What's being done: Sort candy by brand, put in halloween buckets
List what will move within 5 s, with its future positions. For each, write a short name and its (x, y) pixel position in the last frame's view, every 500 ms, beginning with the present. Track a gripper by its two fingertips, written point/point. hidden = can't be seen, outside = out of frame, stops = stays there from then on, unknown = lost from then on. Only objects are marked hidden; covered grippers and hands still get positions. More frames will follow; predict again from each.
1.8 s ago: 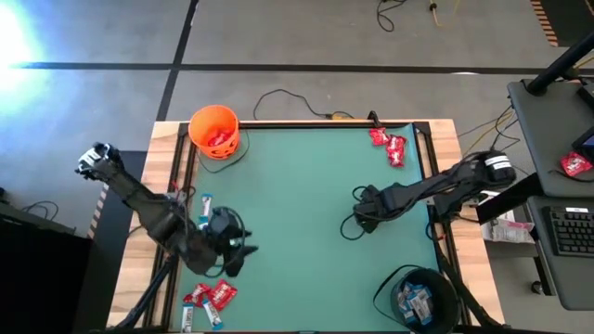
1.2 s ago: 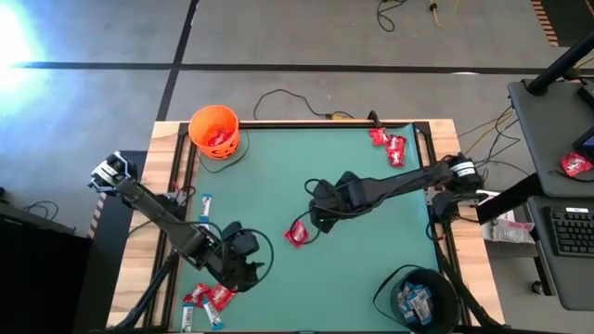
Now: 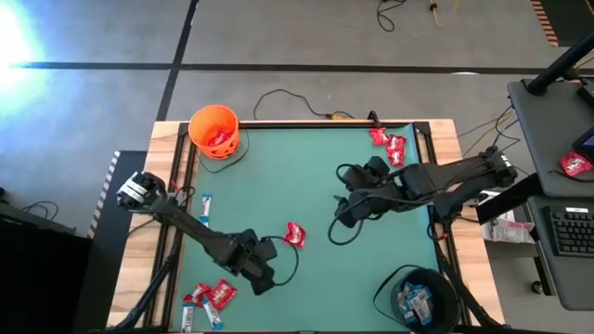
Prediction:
red candy packet: (295, 235) (296, 235) (295, 235) (293, 229) (290, 223) (279, 207) (234, 148) (216, 133) hidden (219, 138) (219, 138)
robot's left gripper: (263, 251)/(271, 272) (274, 240)/(278, 262) (294, 224)/(298, 244) (295, 228)/(298, 248) (294, 228)/(297, 241) (275, 201)/(278, 209) (210, 121)/(217, 124) (203, 128)/(211, 130) (208, 128)/(221, 134) (237, 175)/(245, 185) (233, 185)/(243, 195)
robot's right gripper: (335, 197)/(348, 179) (349, 201)/(362, 183) (360, 218)/(374, 200) (360, 225)/(374, 207) (365, 220)/(378, 202) (369, 211)/(382, 193) (363, 217)/(375, 199) (350, 231)/(362, 215) (341, 210)/(359, 202) (353, 147)/(373, 144) (375, 140)/(387, 152)

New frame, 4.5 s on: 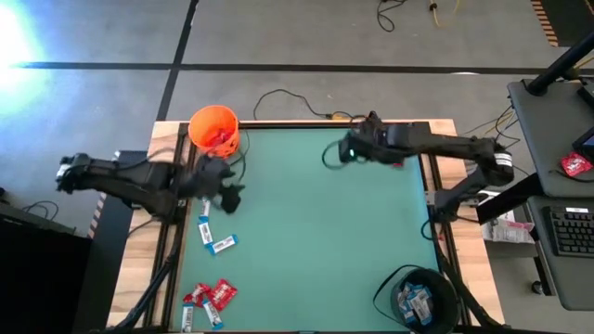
red candy packet: hidden (378, 136) hidden hidden hidden (346, 140) (344, 141) (343, 142) (336, 150) (330, 158) (319, 179)
red candy packet: (395, 156) hidden hidden hidden (358, 163) (358, 163) (356, 162) (355, 165) (347, 177) (339, 189) (334, 197)
red candy packet: hidden hidden (396, 145) hidden (388, 134) (388, 134) hidden hidden hidden hidden (342, 145)
black bucket: (424, 301) (424, 301) (424, 293) (423, 288) (423, 288) (423, 288) (423, 286) (422, 279) stops
robot's left gripper: (237, 175)/(245, 185) (233, 185)/(243, 195) (227, 165)/(238, 174) (227, 167)/(239, 175) (226, 166)/(238, 175) (217, 165)/(228, 174) (217, 164)/(227, 175) (217, 166)/(228, 176) (218, 164)/(228, 174) (233, 173)/(241, 183) (237, 180)/(240, 195)
robot's right gripper: (353, 147)/(373, 144) (375, 140)/(387, 152) (384, 134)/(395, 147) (362, 143)/(377, 150) (347, 144)/(362, 152) (369, 142)/(373, 146) (388, 136)/(388, 136) (377, 145)/(377, 145) (336, 175)/(336, 175) (343, 137)/(343, 137) (334, 148)/(334, 148)

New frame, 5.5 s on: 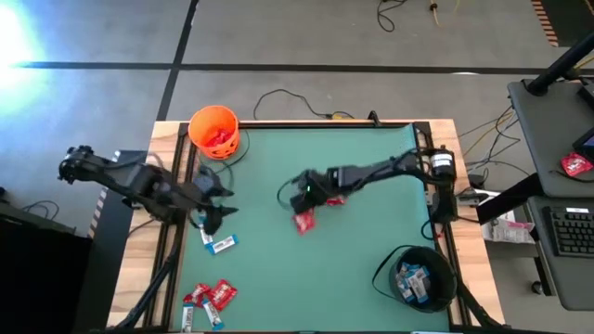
red candy packet: (303, 221) (301, 234) (298, 247) (295, 258) stops
red candy packet: hidden hidden hidden (300, 225) (299, 225) (278, 202) (229, 146) (211, 126) (208, 138) stops
robot's left gripper: (234, 195)/(238, 209) (270, 215)/(273, 230) (292, 222)/(294, 238) (297, 214)/(301, 230) (296, 218)/(301, 232) (292, 217)/(292, 218) (221, 133)/(221, 133) (209, 125)/(211, 126) (215, 125)/(218, 127) (252, 147)/(254, 150) (270, 229)/(272, 246)
robot's right gripper: (304, 200)/(304, 200) (303, 215)/(304, 215) (312, 226)/(312, 226) (318, 219)/(318, 219) (321, 217)/(321, 217) (325, 208)/(325, 208) (327, 206)/(327, 206) (326, 206)/(326, 206) (330, 225)/(331, 223) (332, 224)/(335, 221) (328, 211)/(333, 205)

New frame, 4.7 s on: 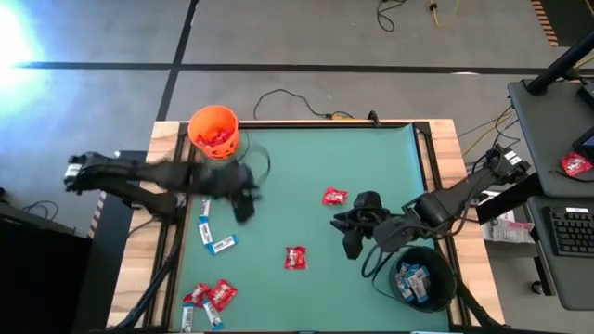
red candy packet: (295, 258) (295, 258) (300, 259) (302, 259) (282, 219) (256, 161) hidden hidden (216, 135) stops
red candy packet: (334, 197) (334, 197) hidden hidden (336, 196) hidden (329, 199) (308, 199) (290, 199) stops
robot's left gripper: (260, 188)/(263, 196) (274, 236)/(277, 255) (292, 248)/(294, 268) (300, 260)/(302, 274) (285, 233)/(285, 233) (224, 133)/(224, 133) (212, 131)/(215, 131) (211, 132)/(221, 133) (247, 185)/(251, 194) (256, 191)/(263, 200) (277, 195)/(288, 207)
robot's right gripper: (331, 221)/(334, 216) (324, 210)/(331, 202) (325, 212)/(338, 201) (320, 228)/(335, 217) (323, 223)/(337, 211) (320, 213)/(334, 200) (328, 191)/(345, 185) (324, 204)/(340, 197) (281, 214)/(292, 205) (294, 199)/(305, 183) (313, 181)/(327, 167)

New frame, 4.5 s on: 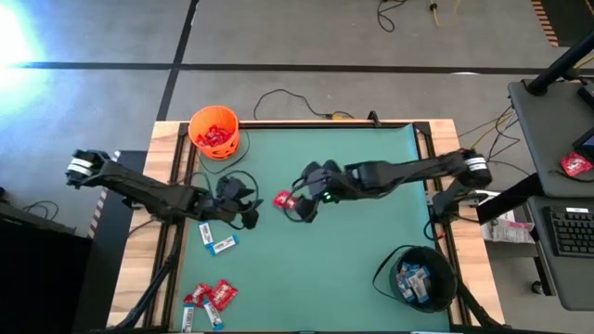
red candy packet: (285, 200) (287, 198) (290, 197) (269, 169) (233, 126) (217, 132) stops
red candy packet: (221, 294) (221, 294) (221, 294) (221, 294) (221, 294) (221, 294) (221, 294) (221, 294) (221, 294) (224, 290) (230, 283)
robot's left gripper: (256, 191)/(263, 200) (277, 195)/(288, 207) (284, 198)/(296, 207) (280, 196)/(282, 198) (235, 125)/(236, 125) (214, 124)/(214, 124) (214, 121)/(223, 125) (243, 176)/(251, 190) (223, 268)/(231, 281) (216, 284)/(225, 297) (225, 285)/(231, 294)
robot's right gripper: (294, 199)/(305, 183) (313, 181)/(327, 167) (315, 193)/(329, 178) (321, 186)/(333, 169) (325, 156)/(335, 136) (334, 158)/(341, 138) (362, 157)/(370, 138) (356, 156)/(365, 138) (333, 190)/(340, 175) (330, 214)/(338, 201) (331, 219)/(339, 205)

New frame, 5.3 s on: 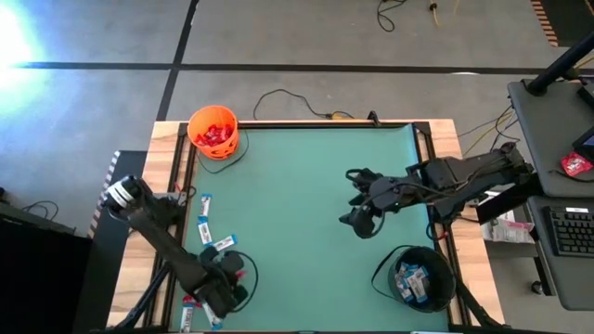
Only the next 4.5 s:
red candy packet: (233, 279) hidden hidden (214, 136) stops
robot's left gripper: (234, 275)/(235, 276) (235, 181)/(237, 182) (214, 124)/(216, 124) (214, 131)/(219, 133) (226, 163)/(233, 172) (205, 249)/(215, 259) (186, 287)/(198, 300) (191, 296)/(201, 306) (201, 290)/(202, 290) (224, 253)/(224, 254)
robot's right gripper: (340, 220)/(349, 205) (338, 211)/(345, 193) (339, 208)/(345, 188) (335, 180)/(344, 163) (322, 185)/(330, 167) (313, 219)/(320, 200) (319, 257)/(324, 237) (315, 268)/(319, 248) stops

